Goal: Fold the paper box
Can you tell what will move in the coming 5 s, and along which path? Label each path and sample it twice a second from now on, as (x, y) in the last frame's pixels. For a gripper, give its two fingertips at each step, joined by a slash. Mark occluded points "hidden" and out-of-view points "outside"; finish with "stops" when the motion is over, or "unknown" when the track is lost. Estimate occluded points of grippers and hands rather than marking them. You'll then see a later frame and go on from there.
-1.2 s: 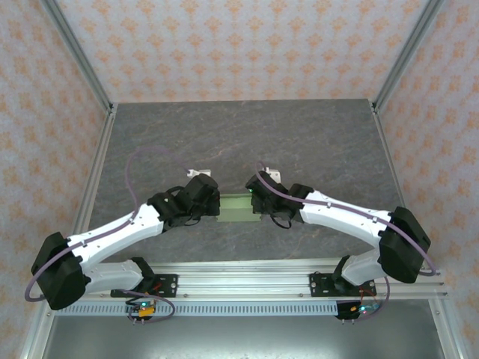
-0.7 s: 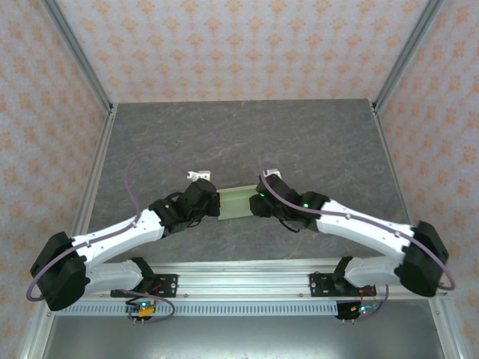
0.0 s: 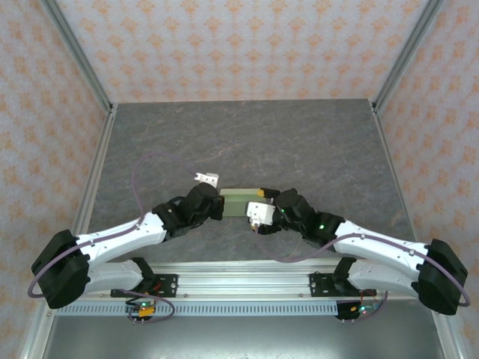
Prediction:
robot's left gripper: (220, 199)/(220, 199) (219, 199)/(220, 199) (209, 197)/(218, 199) (193, 187)/(220, 186) (194, 194)/(220, 190) (200, 193)/(224, 188) (200, 192)/(224, 188) (200, 191)/(225, 188) (196, 188)/(222, 188) (196, 197)/(221, 196) (197, 196)/(222, 194)
robot's right gripper: (253, 219)/(258, 195) (250, 217)/(249, 200) (253, 222)/(253, 204) (243, 206)/(242, 185) (240, 201)/(238, 191) (245, 203)/(245, 191) (256, 202)/(256, 190) (260, 203)/(261, 190) (261, 205)/(262, 192) (262, 205)/(263, 192) (248, 198)/(248, 175)

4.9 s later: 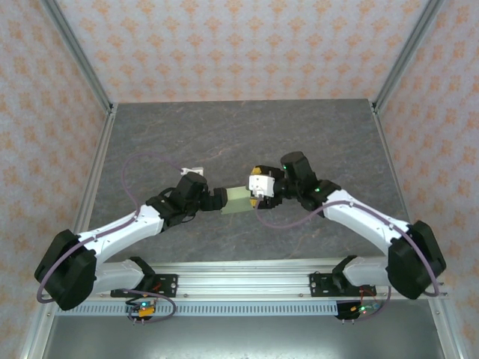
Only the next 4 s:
light green paper box: (242, 200) (242, 207) (241, 215) (241, 220) (240, 223) stops
robot's left gripper: (197, 196)/(222, 195) (196, 196)/(221, 194) (171, 176)/(197, 166) (148, 175)/(177, 169) (147, 169)/(176, 169) (147, 174)/(174, 174) (144, 167)/(170, 165) stops
robot's right gripper: (252, 199)/(253, 176) (249, 211)/(246, 195) (252, 228)/(248, 204) (257, 213)/(268, 184) (307, 168)/(336, 165) (319, 179)/(347, 183) (324, 172)/(350, 177) (329, 162)/(354, 170) (326, 164)/(351, 171)

